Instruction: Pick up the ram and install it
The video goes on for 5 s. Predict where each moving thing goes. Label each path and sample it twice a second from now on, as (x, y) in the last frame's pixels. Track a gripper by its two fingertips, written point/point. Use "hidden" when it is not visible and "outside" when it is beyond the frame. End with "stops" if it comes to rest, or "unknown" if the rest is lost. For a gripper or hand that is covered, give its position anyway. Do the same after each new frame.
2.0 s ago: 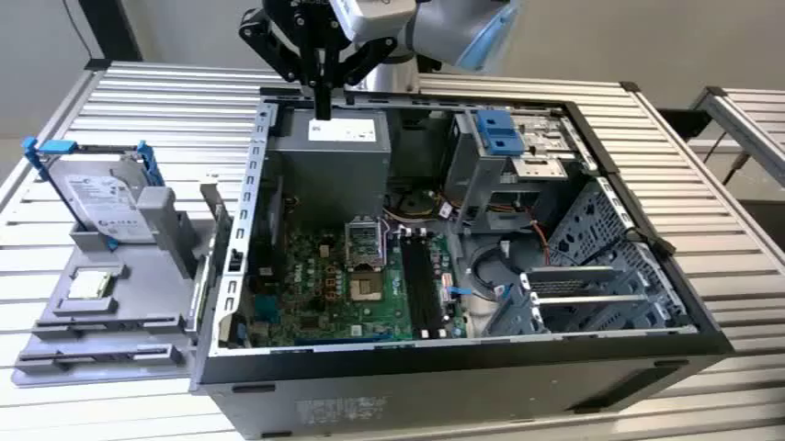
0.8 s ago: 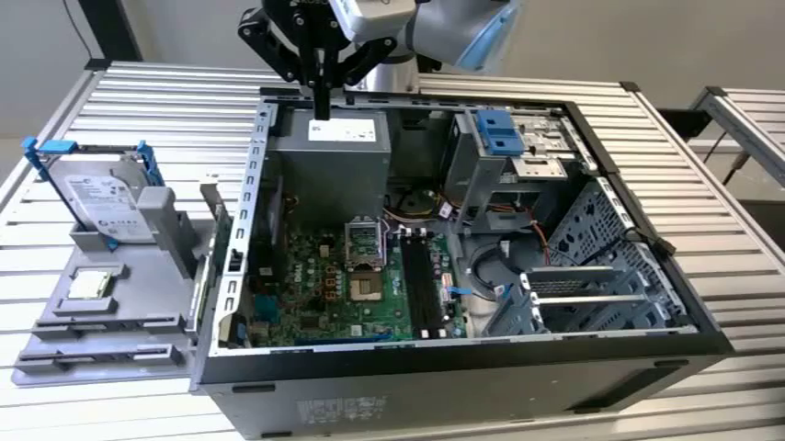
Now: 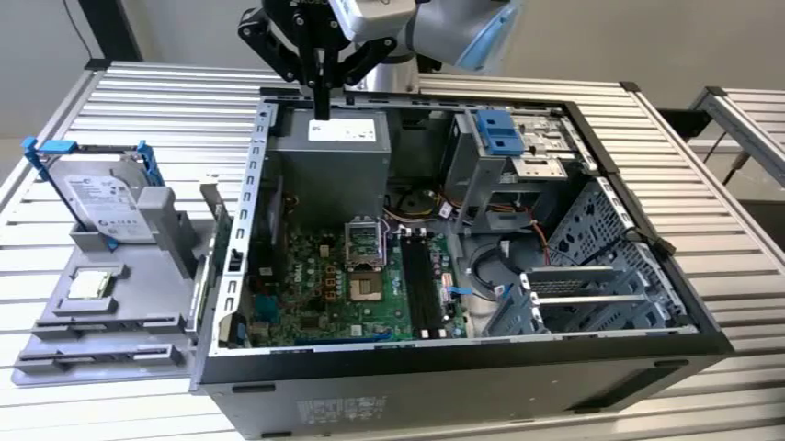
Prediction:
black robot gripper: (319, 119)/(326, 119) (315, 119)/(322, 119) (300, 119)/(307, 119) (289, 119)/(295, 119) (280, 118)/(287, 118) (267, 118)/(275, 118) (254, 118)/(261, 118) (242, 118)/(249, 118) (229, 118)/(236, 118) (214, 117)/(222, 117) (200, 117)/(208, 117)

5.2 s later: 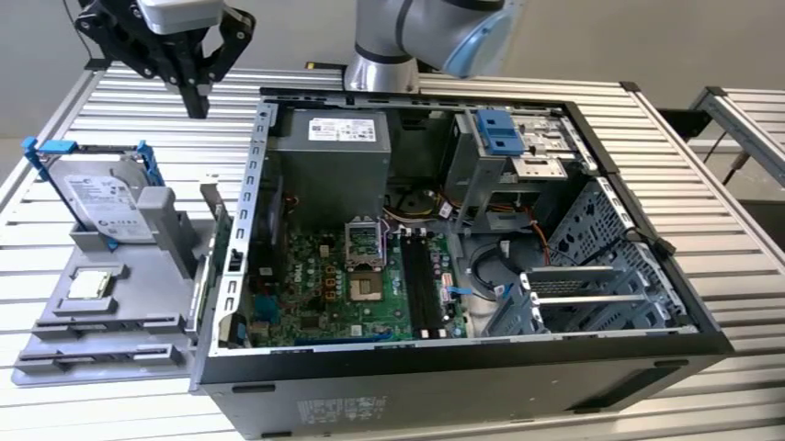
black robot gripper: (194, 116)/(202, 116) (179, 116)/(187, 116) (163, 116)/(171, 116) (141, 116)/(150, 116) (120, 116)/(129, 116) (99, 115)/(108, 115) (78, 115)/(86, 115) (61, 115)/(70, 115) (51, 116)/(60, 116) (41, 117)/(50, 117) (31, 117)/(40, 117)

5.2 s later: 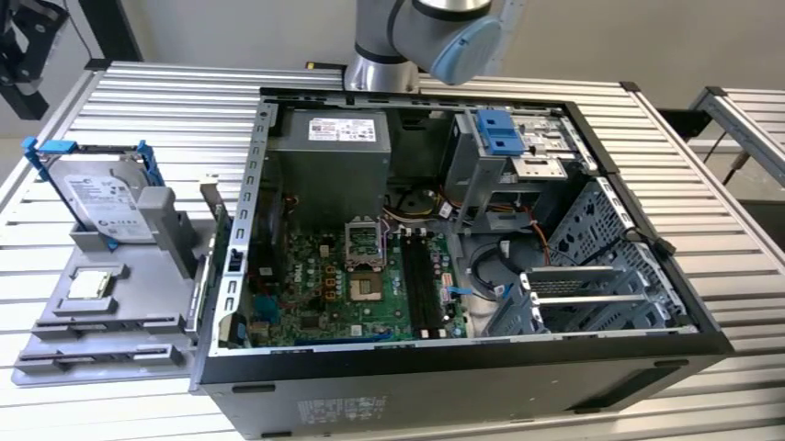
black robot gripper: (27, 118)/(36, 118) (24, 121)/(34, 121) (23, 125)/(33, 125) (23, 130)/(33, 130) (19, 141)/(29, 141) (15, 151)/(25, 151) (11, 162)/(21, 162) (7, 173)/(17, 173) (3, 189)/(10, 189) (0, 202)/(4, 202) outside

